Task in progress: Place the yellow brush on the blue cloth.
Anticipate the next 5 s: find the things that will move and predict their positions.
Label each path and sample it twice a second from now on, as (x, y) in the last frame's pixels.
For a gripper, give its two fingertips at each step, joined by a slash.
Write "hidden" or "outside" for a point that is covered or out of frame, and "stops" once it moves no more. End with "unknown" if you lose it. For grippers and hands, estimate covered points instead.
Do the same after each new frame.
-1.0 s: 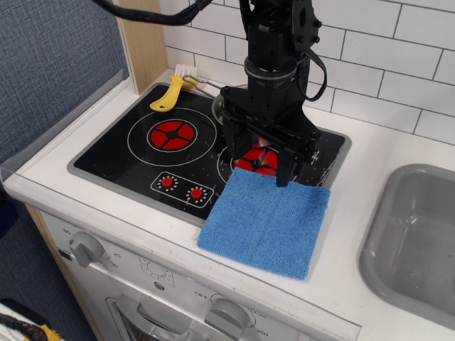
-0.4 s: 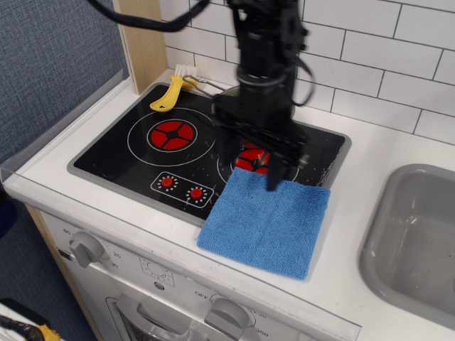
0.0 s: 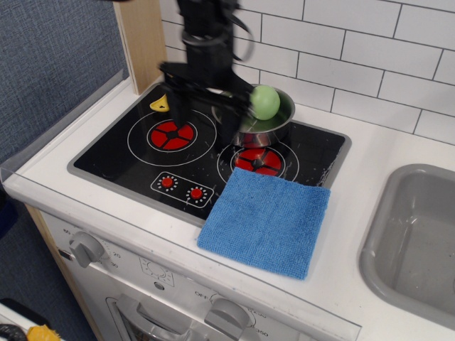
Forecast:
yellow brush with white bristles: (175, 88) (175, 88) (175, 88) (175, 88) (173, 91) (166, 90) (177, 90) (243, 133) (275, 169) (270, 203) (267, 215)
black robot gripper: (178, 126)/(227, 143) (149, 105)/(195, 113) (144, 109)/(188, 115) (147, 109)/(183, 113) (154, 109)/(182, 113) (149, 108)/(176, 113) (157, 106)/(188, 114) (223, 145)/(256, 158) (251, 177)/(284, 198) (247, 179)/(291, 204) (243, 178)/(298, 209)

